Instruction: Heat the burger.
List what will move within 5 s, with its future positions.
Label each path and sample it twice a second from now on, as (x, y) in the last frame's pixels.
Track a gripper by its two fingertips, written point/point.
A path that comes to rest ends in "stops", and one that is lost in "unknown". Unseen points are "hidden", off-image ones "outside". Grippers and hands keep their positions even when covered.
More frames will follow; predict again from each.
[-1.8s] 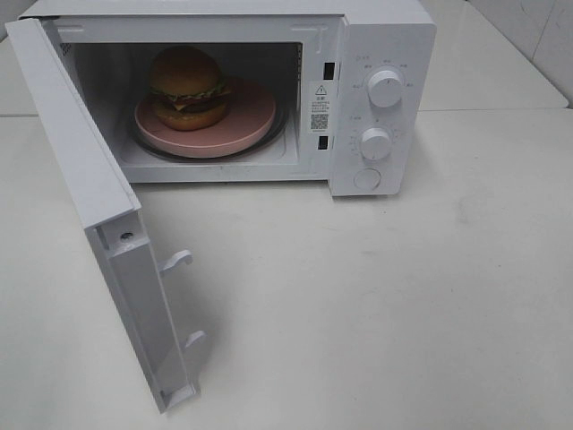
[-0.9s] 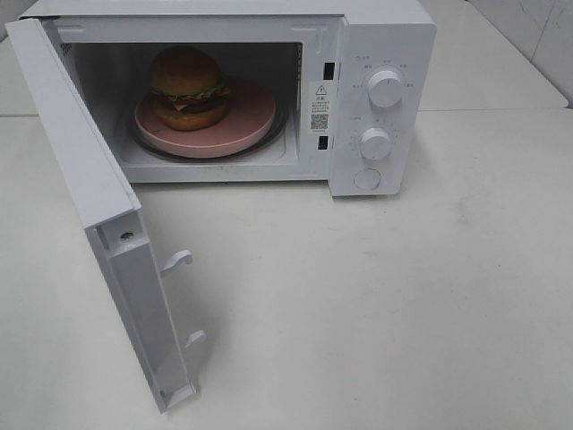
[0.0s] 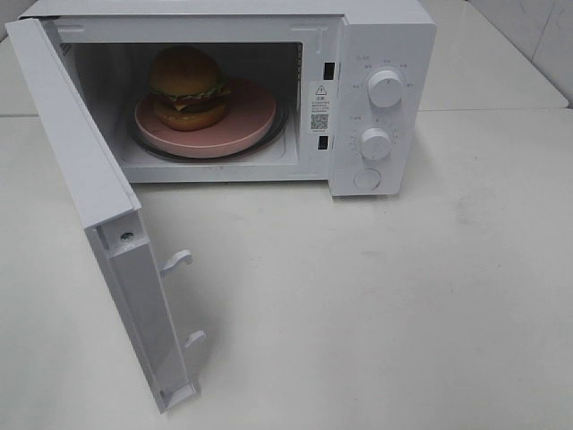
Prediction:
white microwave door: (102, 204) (102, 204) (102, 204) (102, 204) (102, 204) (102, 204) (102, 204) (102, 204) (112, 199) (134, 185) (166, 158)
left gripper: outside outside outside outside outside outside outside outside (68, 163)/(73, 170) (103, 163)/(109, 171) (163, 138)/(169, 145)

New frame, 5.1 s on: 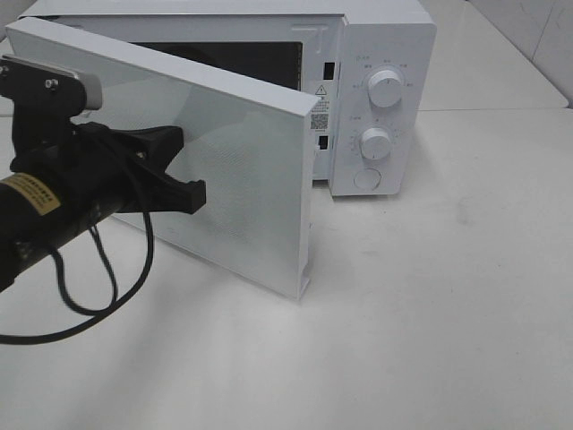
white microwave door: (172, 152) (185, 129) (188, 120) (190, 111) stops
left gripper: (175, 133)/(181, 140) (208, 99)/(216, 103) (222, 92)/(231, 95) (236, 84)/(245, 87) (256, 99)/(265, 103) (334, 169)/(343, 192) (283, 214)/(295, 254) outside outside outside outside

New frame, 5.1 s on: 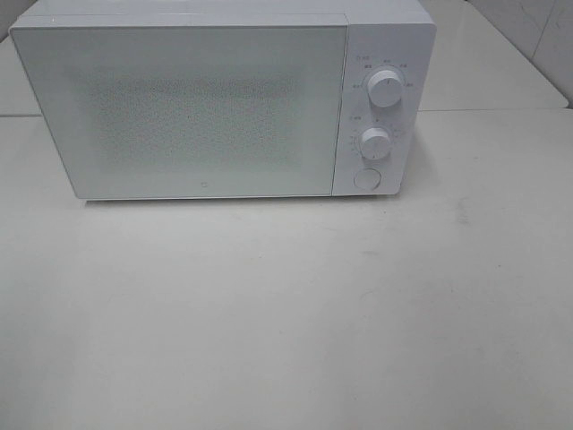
right gripper: outside outside outside outside outside outside outside outside outside (507, 89)/(546, 72) (469, 99)/(512, 102)

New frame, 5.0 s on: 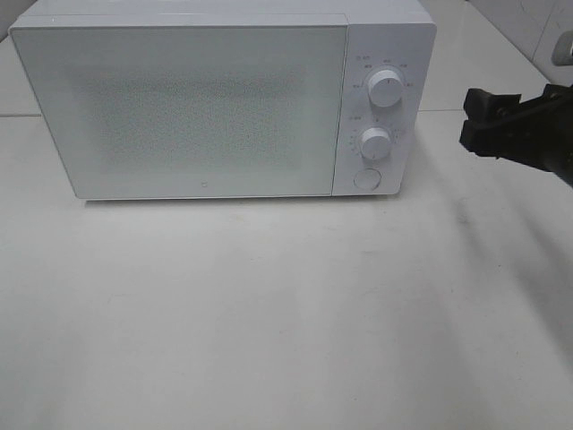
right gripper: (469, 99)/(512, 102) (414, 140)/(466, 149) (373, 159)/(430, 164) (344, 155)/(406, 158) (339, 142)/(399, 145) (343, 139)/(399, 142) (342, 141)/(398, 143) (348, 142)/(393, 144) (359, 142)/(390, 143) (361, 140)/(390, 145) (365, 133)/(386, 152)

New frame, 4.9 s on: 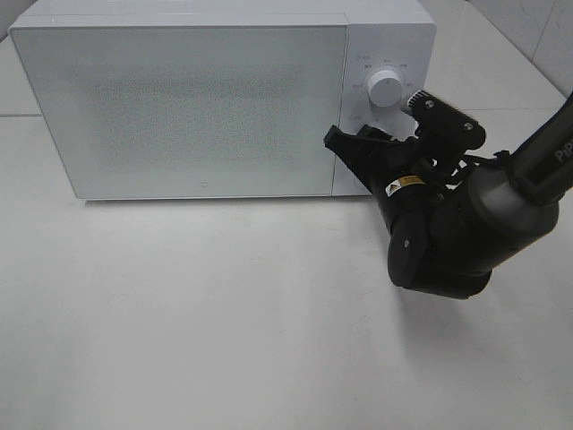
right gripper: (364, 133)/(388, 150) (370, 131)/(382, 155) (374, 130)/(376, 157) (379, 130)/(371, 158) (381, 130)/(369, 159) (384, 128)/(372, 164) (391, 127)/(387, 178) (388, 132)/(388, 187) (367, 145)/(360, 181) (442, 177)/(432, 232) outside

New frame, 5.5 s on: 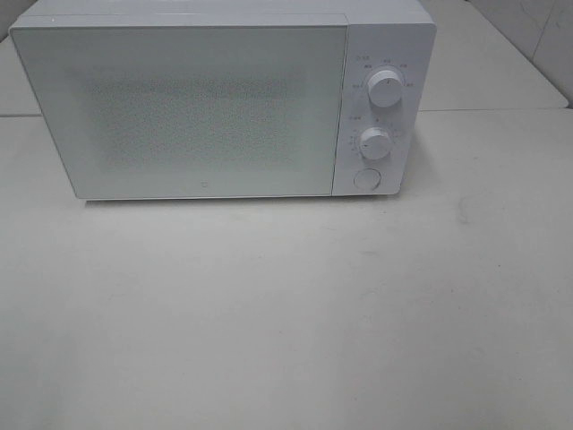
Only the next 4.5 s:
right gripper: outside outside outside outside outside outside outside outside (499, 116)/(535, 115) (450, 154)/(494, 162)

